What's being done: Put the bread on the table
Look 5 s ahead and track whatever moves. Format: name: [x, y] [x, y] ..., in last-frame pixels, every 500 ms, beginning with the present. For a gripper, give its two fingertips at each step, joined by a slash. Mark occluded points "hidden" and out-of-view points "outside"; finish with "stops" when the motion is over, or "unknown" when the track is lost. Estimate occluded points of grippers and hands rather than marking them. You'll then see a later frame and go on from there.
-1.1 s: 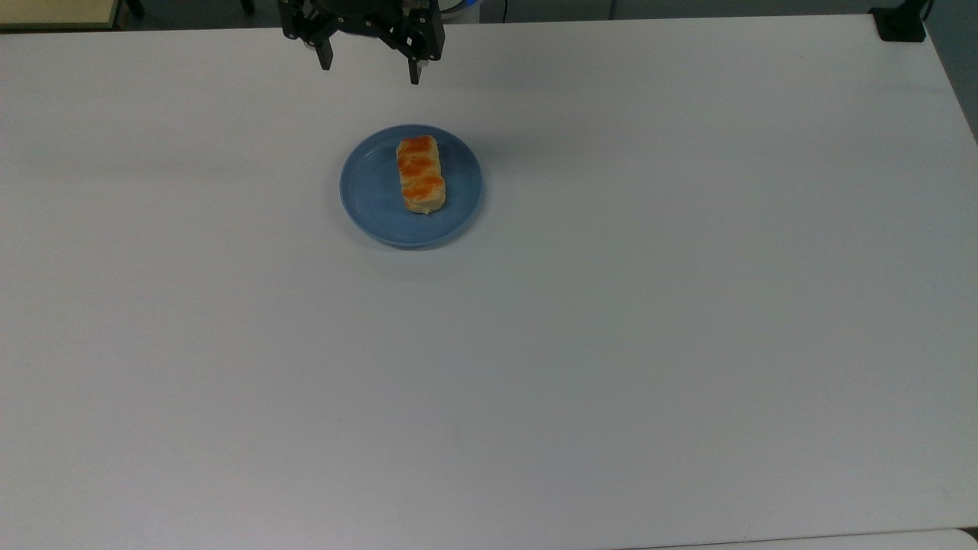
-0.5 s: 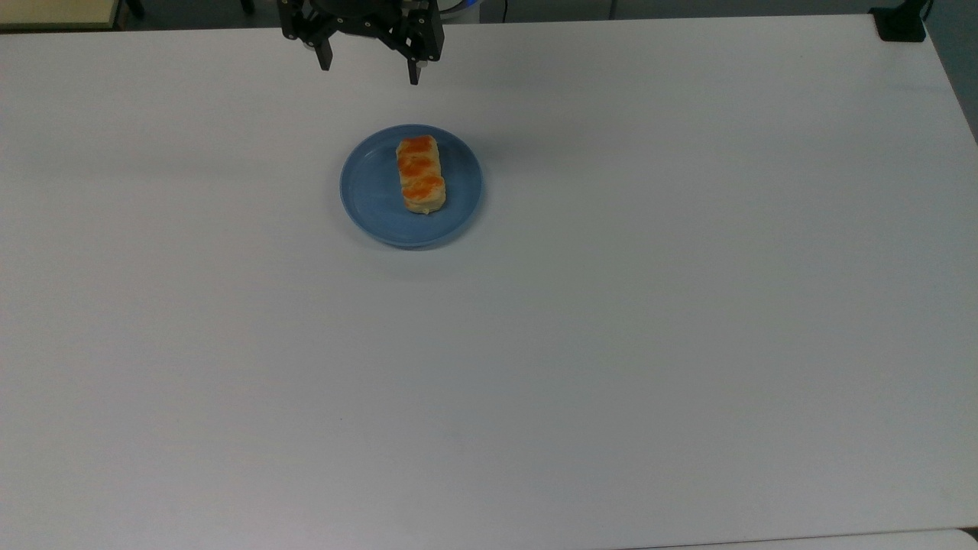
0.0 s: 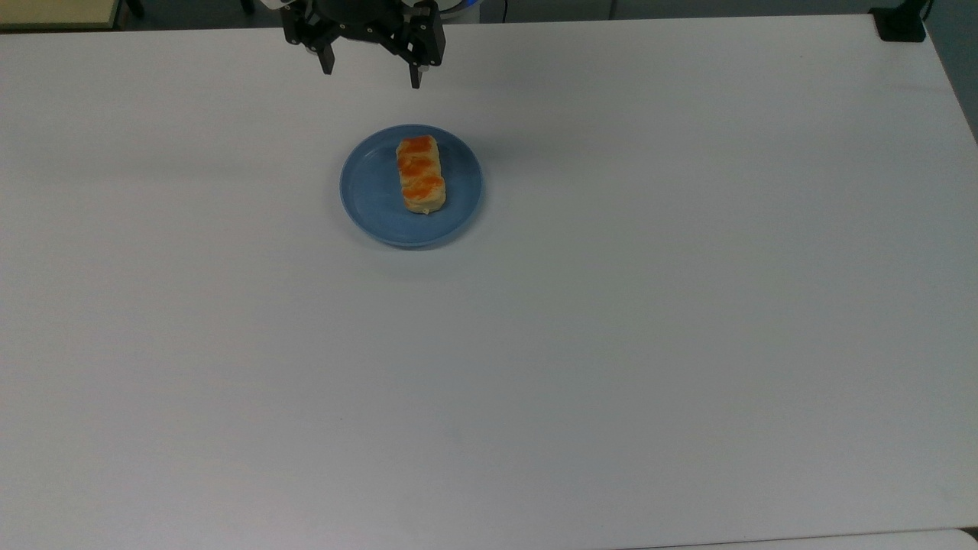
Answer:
golden bread roll: [420, 174] [420, 174] [420, 174] [420, 175] [407, 165] [324, 118] [189, 136] [208, 184] stops
gripper: [334, 71]/[412, 82] [364, 109]/[437, 116] [388, 181]/[454, 185] [392, 192]/[450, 193] [413, 188]/[438, 188] [310, 128]/[339, 127] [184, 154]/[216, 155] [186, 195]/[246, 199] [181, 170]/[252, 180] [291, 56]/[375, 57] unknown

